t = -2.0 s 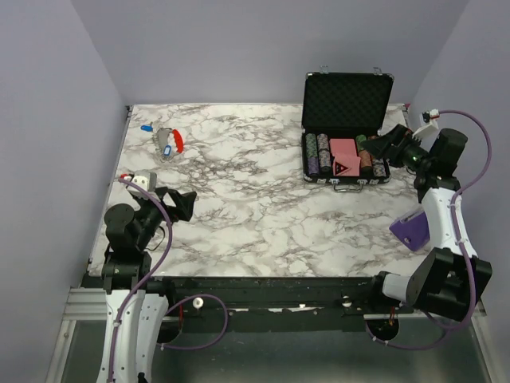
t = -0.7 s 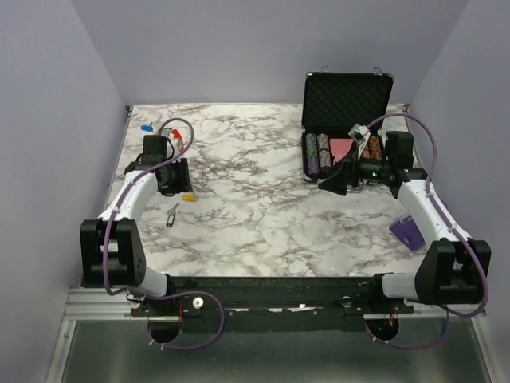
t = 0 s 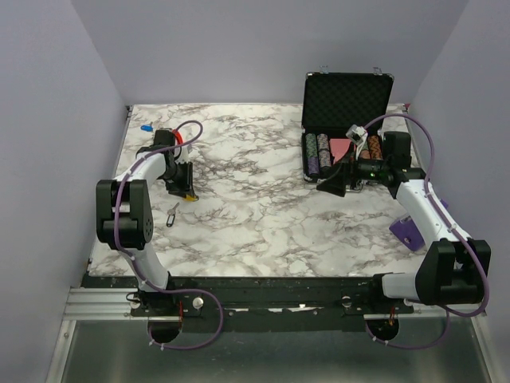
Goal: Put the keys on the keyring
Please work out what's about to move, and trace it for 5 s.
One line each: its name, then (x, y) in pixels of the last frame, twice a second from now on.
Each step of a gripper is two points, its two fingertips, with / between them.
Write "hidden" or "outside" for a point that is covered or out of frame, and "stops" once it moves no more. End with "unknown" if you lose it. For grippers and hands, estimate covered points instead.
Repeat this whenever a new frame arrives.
key with black tag: (171, 216) (171, 216) (171, 216) (171, 216) (171, 216) (171, 216) (171, 216) (171, 216) (171, 216) (174, 208) (176, 201)
robot's left gripper: (188, 195)/(194, 195) (187, 194)/(193, 194) (189, 194)/(195, 194) (189, 195)/(194, 195) (185, 194)/(192, 194) (165, 196)/(176, 187) (172, 205)/(175, 201) (172, 211)/(175, 206) (173, 212)/(175, 209) (175, 210)/(175, 210) (175, 193)/(175, 193)

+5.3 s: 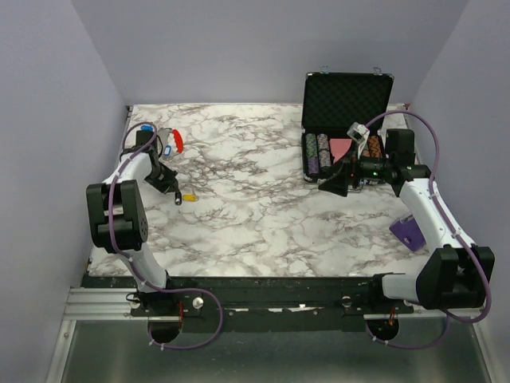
key with black tag: (178, 196) (192, 202) (200, 222) (195, 211) (189, 197) (193, 214) hidden hidden hidden hidden hidden
key with yellow tag: (190, 196) (190, 198) hidden hidden (193, 203) hidden hidden hidden hidden hidden (198, 207)
robot's left gripper: (178, 189)/(178, 189) (196, 196)/(196, 196) (204, 218)/(204, 218) (195, 193)/(195, 193) (189, 188)/(189, 188) (194, 212)/(194, 212) (203, 223)/(203, 223) (259, 215)/(259, 215) (308, 229)/(308, 229) (290, 239)/(290, 239) (295, 223)/(295, 223)
robot's right gripper: (319, 185)/(327, 171) (320, 185)/(327, 170) (320, 184)/(328, 168) (320, 184)/(328, 169) (321, 185)/(329, 169) (321, 186)/(329, 169) (322, 187)/(329, 169) (322, 189)/(329, 170) (322, 189)/(329, 170) (326, 217)/(324, 192) (314, 235)/(304, 209)

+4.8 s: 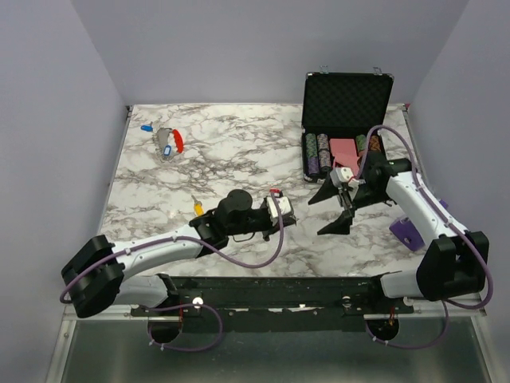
robot's left gripper: (295, 222)/(295, 222) (293, 225)/(293, 225) (292, 228)/(292, 228) (293, 228)/(293, 228) (294, 228)/(294, 228) (284, 222)/(289, 236) (277, 223)/(281, 235) (289, 226)/(292, 235) (294, 226)/(296, 231) stops
robot's right gripper: (317, 231)/(309, 204) (308, 234)/(302, 219) (302, 230)/(297, 219) (297, 228)/(294, 221) (295, 227)/(294, 223) (295, 226)/(295, 226) (296, 229)/(296, 229) (296, 228)/(296, 228) (295, 229)/(295, 229) (295, 229)/(295, 229) (297, 233)/(293, 224)

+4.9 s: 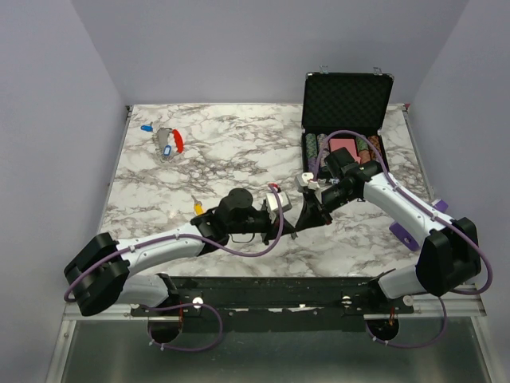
key with black tag: (294, 235) (291, 233) (288, 232) (289, 232) (290, 233) (293, 242) (299, 251) (297, 248) (293, 243) (294, 241) (304, 228)
robot's left gripper: (295, 230)/(295, 230) (282, 234)/(282, 234) (286, 228)/(286, 228) (288, 227)/(288, 227) (288, 226)/(288, 226) (275, 222)/(281, 238) (280, 242)/(283, 256) (288, 238)/(291, 249) (290, 237)/(292, 243) (290, 238)/(292, 243) (281, 232)/(283, 237)
robot's right gripper: (296, 229)/(295, 228) (295, 233)/(290, 221) (292, 230)/(288, 221) (291, 228)/(288, 223) (289, 226)/(289, 226) (298, 242)/(298, 242) (301, 247)/(301, 247) (301, 245)/(301, 245) (296, 238)/(296, 238) (295, 237)/(295, 237) (304, 228)/(304, 228)

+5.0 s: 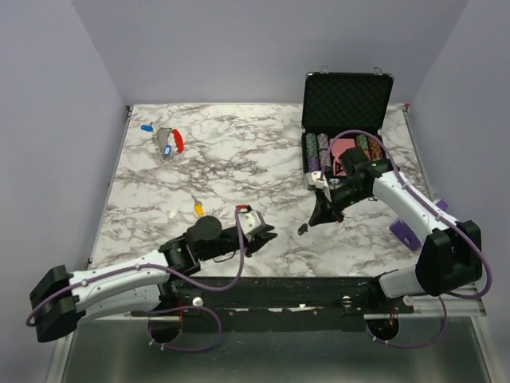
key with black tag: (304, 228) (314, 225) (324, 221) (329, 218) (325, 216) (320, 214) (314, 212) (309, 208) (305, 203) (320, 209) (341, 227)
robot's left gripper: (275, 228)/(277, 233) (242, 218)/(244, 222) (237, 220)/(239, 224) (238, 222)/(240, 226) (239, 223)/(241, 227) stops
robot's right gripper: (311, 224)/(311, 224) (354, 223)/(354, 223) (337, 219)/(337, 219) (331, 216)/(331, 216) (328, 215)/(328, 215) (322, 210)/(322, 210) (315, 211)/(315, 211) (310, 203)/(310, 203) (304, 197)/(304, 197) (321, 198)/(321, 198) (353, 232)/(353, 232)

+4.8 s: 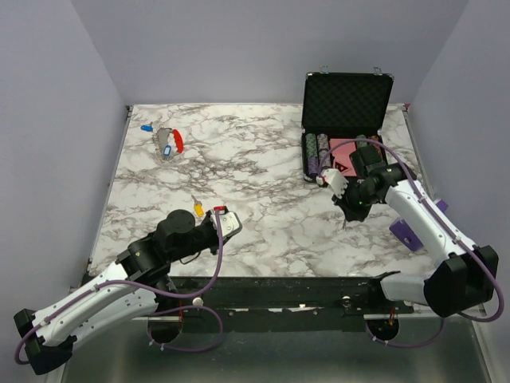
key with black tag: (344, 223) (337, 233) (325, 222) (316, 215) stops
robot's left gripper: (240, 226)/(241, 230) (240, 227)/(242, 231) (240, 227)/(242, 231) (241, 227)/(242, 231) (241, 227)/(242, 231) (241, 227)/(242, 231) (241, 227)/(242, 231) (240, 226)/(243, 232) (216, 193)/(238, 209) (181, 158)/(202, 152) (162, 155)/(177, 144)
robot's right gripper: (348, 219)/(348, 219) (344, 229)/(344, 229) (327, 214)/(327, 214) (320, 211)/(320, 211) (318, 210)/(318, 210) (318, 211)/(318, 210) (317, 212)/(318, 210) (315, 209)/(318, 203) (311, 187)/(316, 175) (306, 193)/(308, 182) (306, 192)/(307, 180)

